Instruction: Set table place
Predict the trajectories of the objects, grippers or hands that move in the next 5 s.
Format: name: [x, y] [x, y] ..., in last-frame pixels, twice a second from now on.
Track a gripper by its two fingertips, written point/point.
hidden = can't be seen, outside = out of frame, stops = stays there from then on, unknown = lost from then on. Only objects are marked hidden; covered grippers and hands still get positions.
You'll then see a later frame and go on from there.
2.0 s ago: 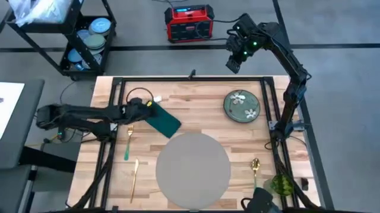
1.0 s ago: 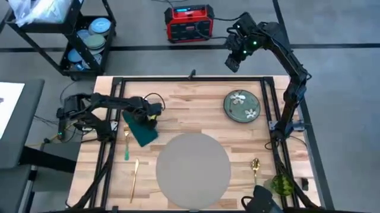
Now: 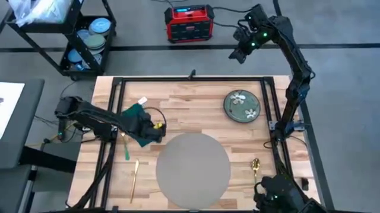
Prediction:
dark green folded napkin: [140, 125] [140, 125] [140, 125] [140, 125] [140, 125] [140, 125] [140, 125] [146, 121] [157, 114] [163, 112] [164, 112]
left gripper: [137, 133]/[142, 128] [132, 135]/[138, 131] [125, 135]/[131, 131] [113, 128]/[118, 123] [113, 129]/[118, 124] [113, 130]/[118, 125] [113, 130]/[118, 125] [113, 130]/[118, 125] [114, 130]/[119, 125] [118, 132]/[123, 128] [123, 135]/[128, 131]
right gripper: [229, 58]/[241, 64] [216, 67]/[227, 70] [197, 78]/[205, 79] [163, 103]/[168, 103] [158, 128]/[166, 130] [153, 128]/[159, 133] [154, 133]/[159, 139] [162, 124]/[165, 127] [168, 112]/[170, 113] [170, 108]/[173, 109] [172, 106]/[178, 108]

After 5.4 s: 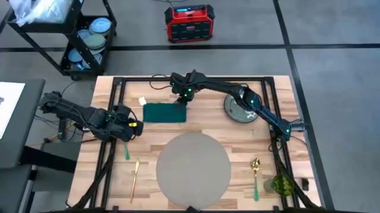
gold fork with green handle: [125, 142] [125, 142] [125, 142] [125, 142] hidden hidden [125, 142] hidden hidden hidden [131, 135]
left gripper: [126, 138]/[133, 134] [122, 148]/[131, 144] [125, 152]/[135, 146] [121, 154]/[132, 148] [121, 149]/[131, 146] [121, 148]/[130, 146] [122, 148]/[130, 147] [124, 149]/[128, 147] [125, 149]/[128, 147] [131, 146]/[134, 144] [133, 140]/[136, 138]
right gripper: [175, 104]/[182, 106] [194, 83]/[202, 88] [224, 56]/[230, 65] [233, 46]/[240, 56] [228, 47]/[235, 62] [224, 49]/[233, 67] [222, 49]/[232, 69] [224, 49]/[233, 69] [224, 48]/[232, 67] [224, 48]/[232, 67] [225, 52]/[236, 71]

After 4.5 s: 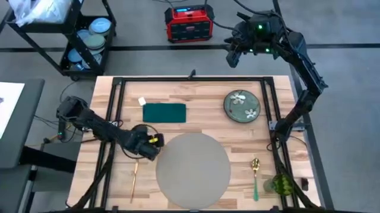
gold fork with green handle: hidden [131, 135] [132, 137] [134, 139] stops
left gripper: [131, 146]/[134, 144] [133, 140]/[136, 138] [132, 138]/[135, 136] [130, 138]/[134, 135] [129, 137]/[133, 133] [129, 133]/[135, 129] [129, 133]/[135, 127] [128, 141]/[135, 134] [128, 141]/[135, 135] [129, 141]/[133, 137] [129, 141]/[132, 138]
right gripper: [224, 48]/[232, 67] [225, 52]/[236, 71] [225, 56]/[237, 75] [225, 59]/[237, 78] [227, 61]/[239, 79] [231, 58]/[244, 76] [234, 56]/[247, 73] stops

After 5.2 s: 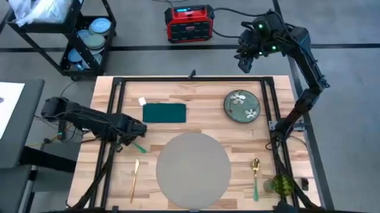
gold fork with green handle: [133, 143] [134, 143] [144, 134] [151, 124] [159, 114] [160, 111] [158, 112] [161, 112] stops
left gripper: [129, 141]/[132, 138] [130, 141]/[132, 139] [141, 132]/[143, 130] [149, 123]/[151, 121] [157, 114]/[159, 112] [160, 112]/[161, 110] [160, 114]/[160, 111] [162, 113]/[162, 110] [163, 112]/[163, 108] [166, 110]/[166, 104] [166, 112]/[167, 106]

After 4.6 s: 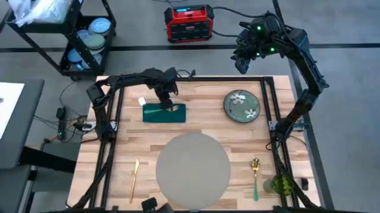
dark green folded napkin: [164, 113] [164, 113] [164, 113] [162, 114] [157, 115] [152, 117] [143, 124] [137, 129] [137, 130] [136, 131] [135, 133]
gold fork with green handle: [161, 110] [161, 110] [162, 111] [160, 114] [156, 117] [151, 119] [142, 125] [137, 129] stops
left gripper: [166, 109]/[167, 104] [166, 113]/[167, 106] [166, 116]/[167, 110] [164, 118]/[165, 114] [160, 117]/[159, 113] [155, 116]/[154, 113] [147, 120]/[145, 118] [139, 123]/[136, 121] [136, 122]/[132, 120] [136, 123]/[132, 121] [137, 126]/[132, 124]

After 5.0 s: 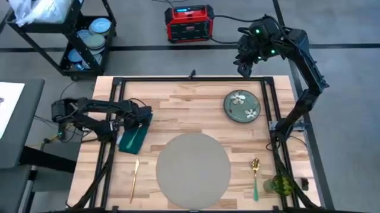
left gripper: [137, 126]/[132, 124] [137, 127]/[132, 125] [139, 125]/[134, 124] [139, 146]/[132, 146] [135, 166]/[127, 169] [131, 176]/[123, 179] [127, 186]/[119, 190] [129, 188]/[120, 193] [134, 185]/[124, 189] [137, 183]/[126, 185] [137, 185]/[126, 185]
right gripper: [233, 63]/[246, 78] [234, 64]/[247, 79] [236, 64]/[249, 79] [237, 58]/[253, 73] [236, 59]/[254, 72] [232, 65]/[252, 77] [229, 70]/[251, 82] [223, 78]/[247, 89] [212, 94]/[233, 100] [211, 97]/[232, 103] [212, 101]/[233, 106]

